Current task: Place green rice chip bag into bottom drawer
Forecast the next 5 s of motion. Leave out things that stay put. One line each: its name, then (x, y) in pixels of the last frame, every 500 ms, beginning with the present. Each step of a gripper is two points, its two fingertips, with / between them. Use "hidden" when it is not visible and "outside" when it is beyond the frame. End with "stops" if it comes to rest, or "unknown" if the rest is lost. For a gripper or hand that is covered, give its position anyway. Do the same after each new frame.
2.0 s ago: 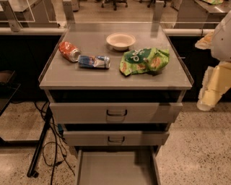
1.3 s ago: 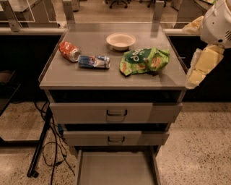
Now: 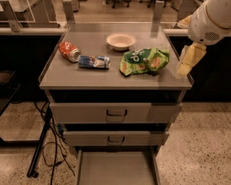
robot gripper with yellow fingers: (179, 76)/(178, 25) (172, 70)/(172, 22) (166, 69)/(166, 23) (159, 71)/(158, 25) (152, 72)/(149, 29) (147, 74)/(144, 34) (148, 76)/(146, 39) (149, 76)/(147, 42) (147, 71)/(148, 48) (147, 70)/(148, 51) (147, 69)/(148, 52)

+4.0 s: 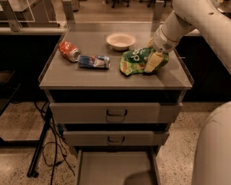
green rice chip bag: (144, 61) (143, 60) (143, 60) (144, 60) (147, 60) (152, 62) (160, 70) (163, 81) (158, 91) (150, 112) (150, 115)
robot gripper with yellow fingers: (147, 71)/(148, 48) (147, 70)/(148, 51) (147, 69)/(148, 52) (147, 68)/(148, 52) (150, 67)/(151, 51) (156, 70)/(157, 53) (164, 79)/(164, 61) (167, 91)/(167, 70) (162, 102)/(161, 80) (154, 123)/(152, 103) (153, 126)/(152, 106)

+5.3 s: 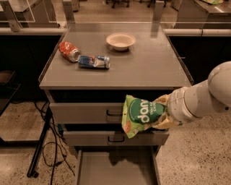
green rice chip bag: (149, 116) (143, 121) (139, 126) (136, 133) (130, 146) (125, 158) (125, 158) (125, 158) (130, 159) (136, 159) (136, 157)
robot gripper with yellow fingers: (152, 126)/(151, 107) (146, 131)/(145, 112) (143, 136)/(142, 117) (140, 143)/(139, 126) (134, 156)/(133, 138) (128, 168)/(128, 150) (128, 168)/(127, 152) (128, 169)/(128, 152) (133, 170)/(133, 153) (138, 169)/(138, 154) (138, 167)/(138, 152)

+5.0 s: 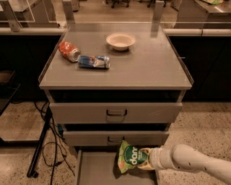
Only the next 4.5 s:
green rice chip bag: (136, 157) (135, 161) (134, 164) (133, 167) (132, 167) (129, 168) (126, 170) stops
robot gripper with yellow fingers: (138, 167)/(138, 152) (137, 171)/(137, 157) (136, 174)/(137, 160) (135, 176)/(136, 163) (133, 177)/(135, 165) (131, 177)/(132, 165) (128, 178)/(129, 166) (127, 178)/(129, 166) (127, 178)/(130, 164) (126, 178)/(130, 163)

